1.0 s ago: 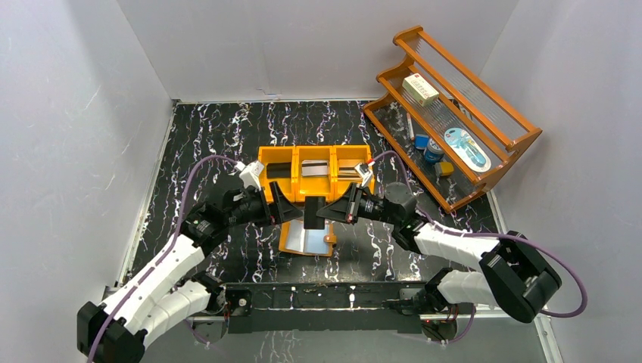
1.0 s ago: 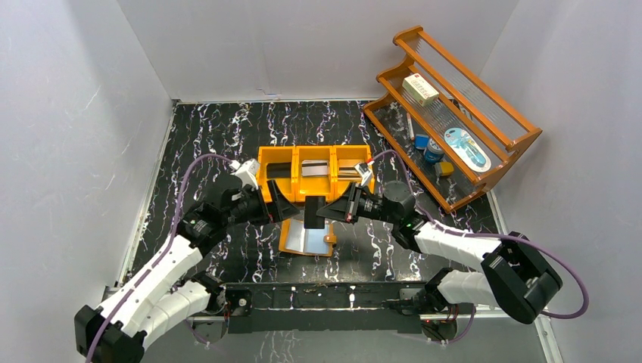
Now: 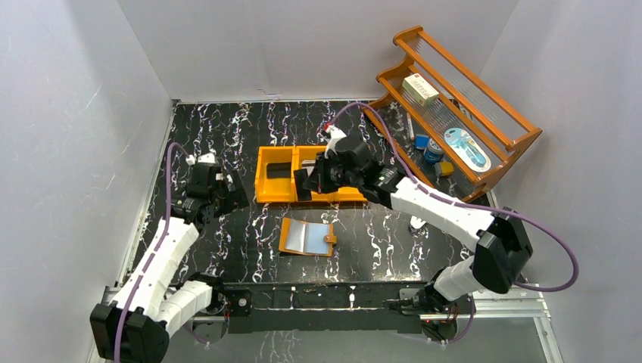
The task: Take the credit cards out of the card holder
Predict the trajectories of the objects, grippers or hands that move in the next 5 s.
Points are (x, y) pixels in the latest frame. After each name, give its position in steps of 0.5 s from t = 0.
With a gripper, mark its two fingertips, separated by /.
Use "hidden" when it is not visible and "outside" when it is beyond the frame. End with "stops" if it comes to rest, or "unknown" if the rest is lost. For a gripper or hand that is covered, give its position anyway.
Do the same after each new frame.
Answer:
black credit card: (302, 185) (280, 171) hidden hidden hidden hidden hidden hidden hidden (278, 170) (278, 170)
left gripper: (248, 205)/(236, 171) (243, 206)/(227, 174) (239, 206)/(222, 174) (228, 206)/(208, 179) (224, 207)/(202, 180) (224, 207)/(202, 180) (224, 207)/(203, 180) (229, 207)/(209, 179) (236, 207)/(217, 176) (246, 209)/(229, 177) (265, 218)/(252, 185)
right gripper: (304, 183)/(306, 188) (279, 170)/(282, 175) (271, 173)/(274, 177) (268, 173)/(271, 177) (268, 172)/(271, 176) (268, 172)/(271, 176) (268, 171)/(272, 177) (278, 182)/(283, 187) (292, 200)/(300, 202) (302, 219)/(311, 219) (294, 239)/(302, 241)

